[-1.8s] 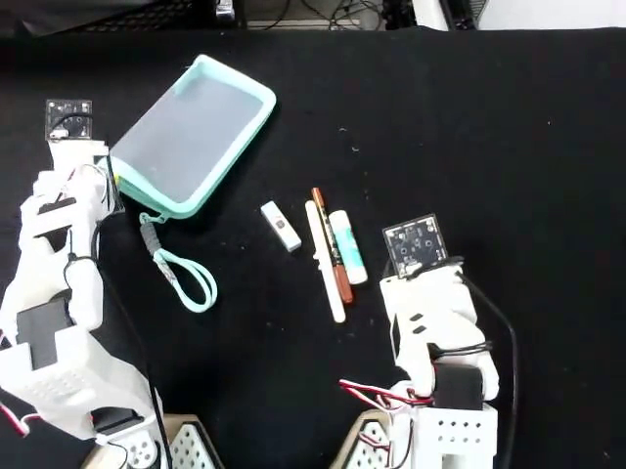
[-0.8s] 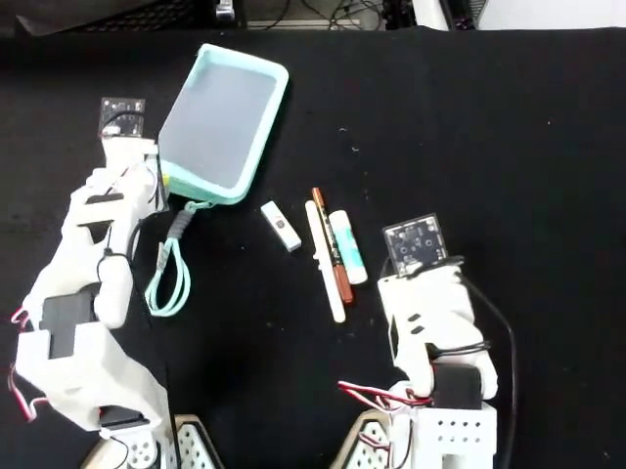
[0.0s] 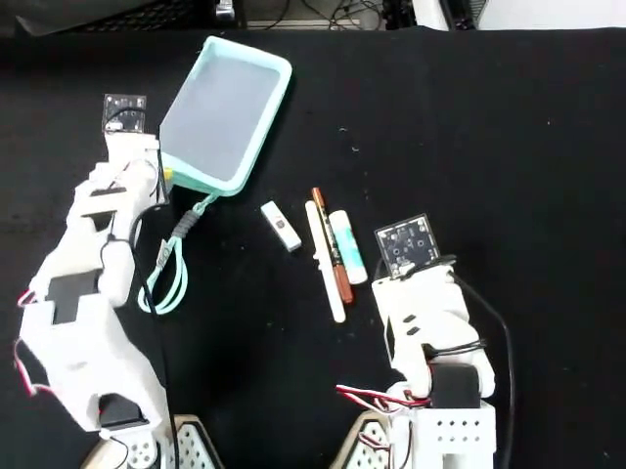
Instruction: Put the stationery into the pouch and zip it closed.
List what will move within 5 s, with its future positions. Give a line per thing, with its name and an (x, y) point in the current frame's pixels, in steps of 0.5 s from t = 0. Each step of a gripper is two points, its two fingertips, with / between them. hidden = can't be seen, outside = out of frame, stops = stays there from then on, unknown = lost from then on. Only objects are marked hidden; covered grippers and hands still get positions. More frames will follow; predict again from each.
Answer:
mint mesh zipper pouch: (223, 116) (231, 107) (203, 117) (198, 119) (198, 119) (198, 119) (198, 119) (198, 119) (198, 119) (198, 119) (204, 134)
left gripper: (148, 165)/(165, 166) (150, 149)/(164, 149) (141, 169)/(158, 175) (103, 168)/(122, 174) (69, 175)/(91, 178) outside outside outside outside outside outside
right gripper: (384, 260)/(393, 257) (384, 260)/(393, 257) (384, 260)/(393, 257) (395, 262)/(404, 259) (398, 264)/(407, 261) (333, 253)/(350, 249) (251, 239)/(278, 235) (180, 228)/(215, 224) (195, 227)/(207, 226) (199, 227)/(207, 225) (224, 237)/(232, 234)

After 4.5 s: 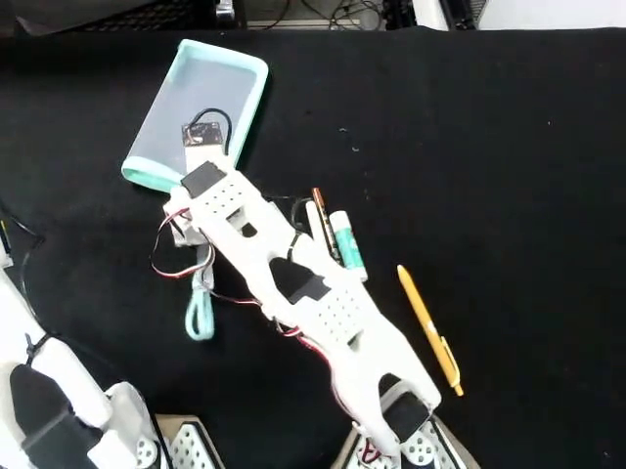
mint mesh zipper pouch: (198, 119) (204, 134) (210, 149) (227, 161) (232, 162) (233, 162) (244, 155) (253, 149) (258, 149) (262, 148) (265, 147)
left gripper: outside outside (80, 225)/(102, 226) (154, 225)/(173, 229) (167, 231)/(187, 236) (178, 222)/(198, 228) (182, 215)/(200, 220) (185, 208)/(203, 213) (188, 205)/(206, 209) (190, 198)/(205, 203) (191, 189)/(199, 191)
right gripper: (199, 227)/(207, 225) (224, 237)/(232, 234) (248, 248)/(257, 244) (276, 244)/(285, 240) stops

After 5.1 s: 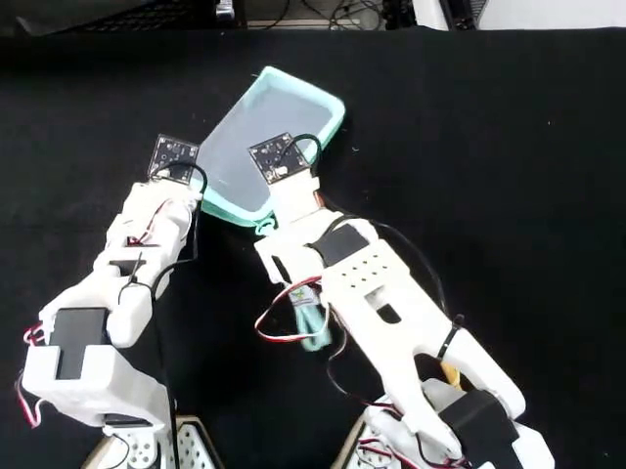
mint mesh zipper pouch: (266, 147) (230, 134) (168, 176) (172, 247) (174, 251) (169, 263) (167, 266) (166, 262) (175, 232) (187, 199) (185, 215)
left gripper: (192, 187)/(198, 189) (143, 147)/(150, 148) (96, 146)/(104, 147) (103, 168)/(111, 169) (105, 166)/(113, 167) (101, 196)/(109, 198) (99, 207)/(107, 208) (98, 197)/(106, 198) (104, 180)/(112, 181) (114, 174)/(122, 174) (115, 189)/(123, 191)
right gripper: (273, 244)/(282, 240) (259, 205)/(268, 199) (241, 217)/(248, 209) (252, 227)/(260, 218) (262, 233)/(270, 224) (256, 228)/(264, 219) (239, 284)/(270, 247) (307, 263)/(349, 236) (365, 244)/(409, 231) (370, 256)/(413, 246) (371, 262)/(413, 249)

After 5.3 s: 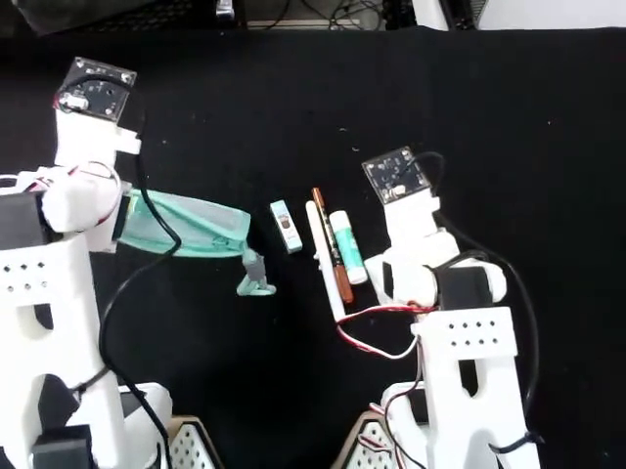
yellow pen: hidden hidden hidden (430, 330) (430, 330) (430, 330) (432, 330) (436, 305) (382, 238) (271, 230) (209, 228)
right gripper: (372, 265)/(413, 251) (378, 279)/(417, 265) (385, 292)/(421, 278) (388, 287)/(421, 274) (389, 281)/(417, 269) (391, 282)/(413, 272) (394, 283)/(408, 275) (398, 261)/(408, 254) (355, 210)/(368, 200) (282, 217)/(293, 200) (215, 217)/(227, 199)

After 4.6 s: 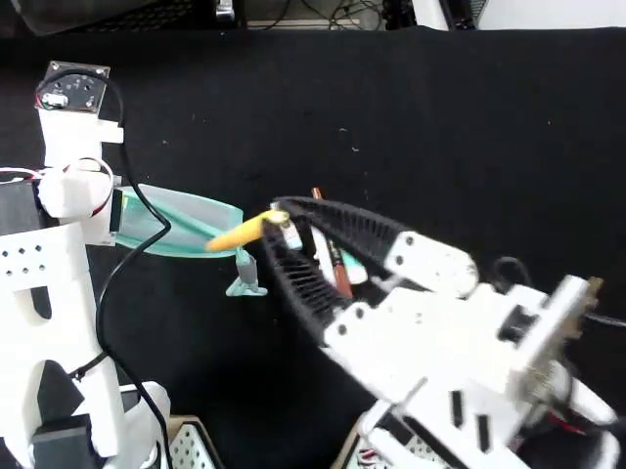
yellow pen: (246, 232) (199, 227) (174, 238) hidden hidden hidden hidden hidden hidden hidden hidden
green and white glue stick: (348, 247) (348, 247) (348, 247) hidden (348, 247) (348, 247) (360, 247) (368, 226) (269, 234) (187, 237) (172, 217)
right gripper: (266, 222)/(277, 202) (202, 216)/(214, 198) (195, 242)/(226, 190) (278, 189)/(325, 145) (330, 227)/(368, 211) (330, 232)/(356, 222) (343, 231)/(362, 224) (351, 206)/(369, 198) (246, 227)/(267, 203) (160, 239)/(181, 204) (140, 219)/(159, 188)

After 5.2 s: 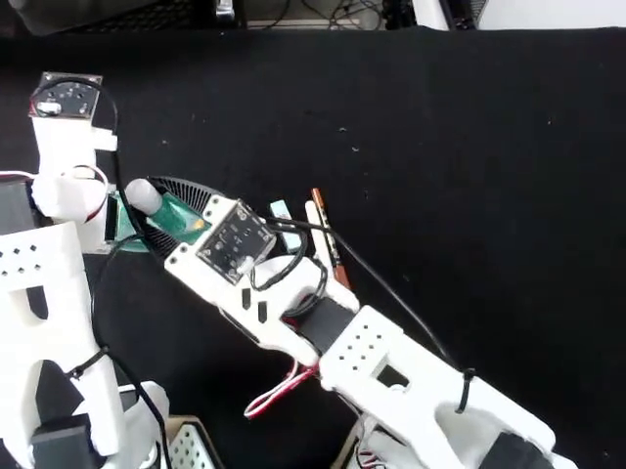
green and white glue stick: (164, 208) (165, 220) (159, 226) stops
brown marker: (333, 245) (333, 245) hidden (333, 245) (333, 245) (333, 245) (333, 246) (344, 248) (359, 251) (374, 253) (380, 246)
right gripper: (131, 209)/(149, 180) (165, 214)/(193, 171) (250, 206)/(288, 172) (315, 208)/(349, 195) (312, 212)/(340, 203) (306, 212)/(327, 203) (312, 203)/(325, 199) (324, 200)/(334, 197) (340, 199)/(350, 197) (355, 199)/(365, 197) (361, 190)/(372, 187)

